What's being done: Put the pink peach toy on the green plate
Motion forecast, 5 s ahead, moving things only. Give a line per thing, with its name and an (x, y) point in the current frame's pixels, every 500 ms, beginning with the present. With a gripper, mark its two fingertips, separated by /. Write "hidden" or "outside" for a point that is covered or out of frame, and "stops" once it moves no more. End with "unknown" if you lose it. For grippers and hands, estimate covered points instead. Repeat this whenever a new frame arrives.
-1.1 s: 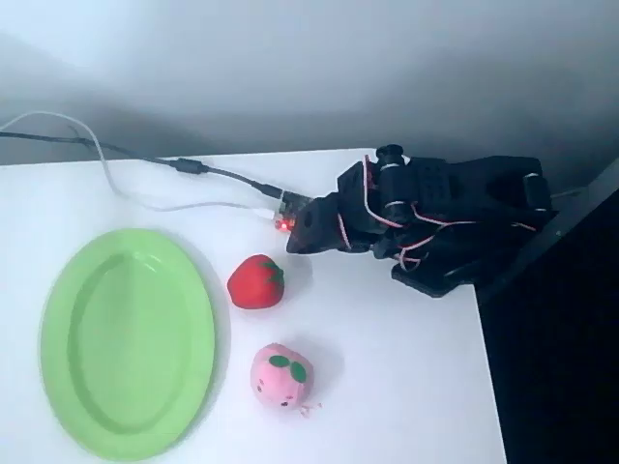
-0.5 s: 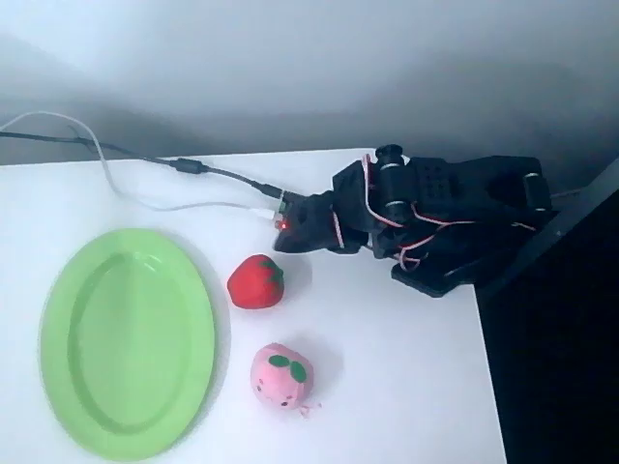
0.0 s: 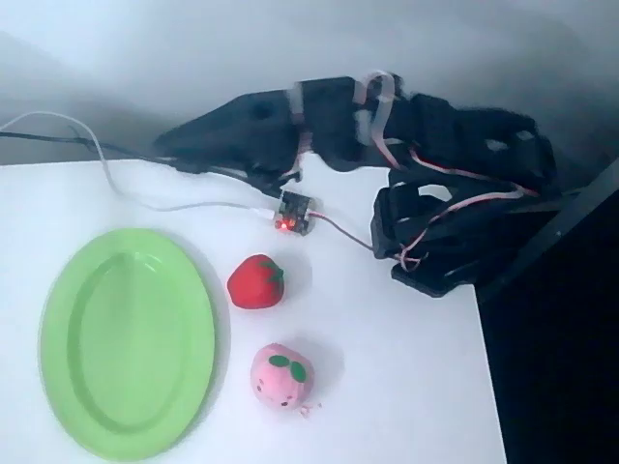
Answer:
pink peach toy: (282, 376) (282, 376) (282, 376) (261, 395) (146, 336) (152, 352) (109, 364) (49, 353) (70, 352) (83, 360) (84, 361)
gripper: (129, 128)/(130, 129) (217, 417)/(295, 414) (243, 441)/(315, 431) (216, 455)/(226, 453) (58, 341)/(69, 339) (87, 377)/(122, 364) (24, 379)/(76, 362) (20, 335)/(80, 323) (49, 326)/(87, 318) (235, 182)/(235, 182) (275, 229)/(275, 229)

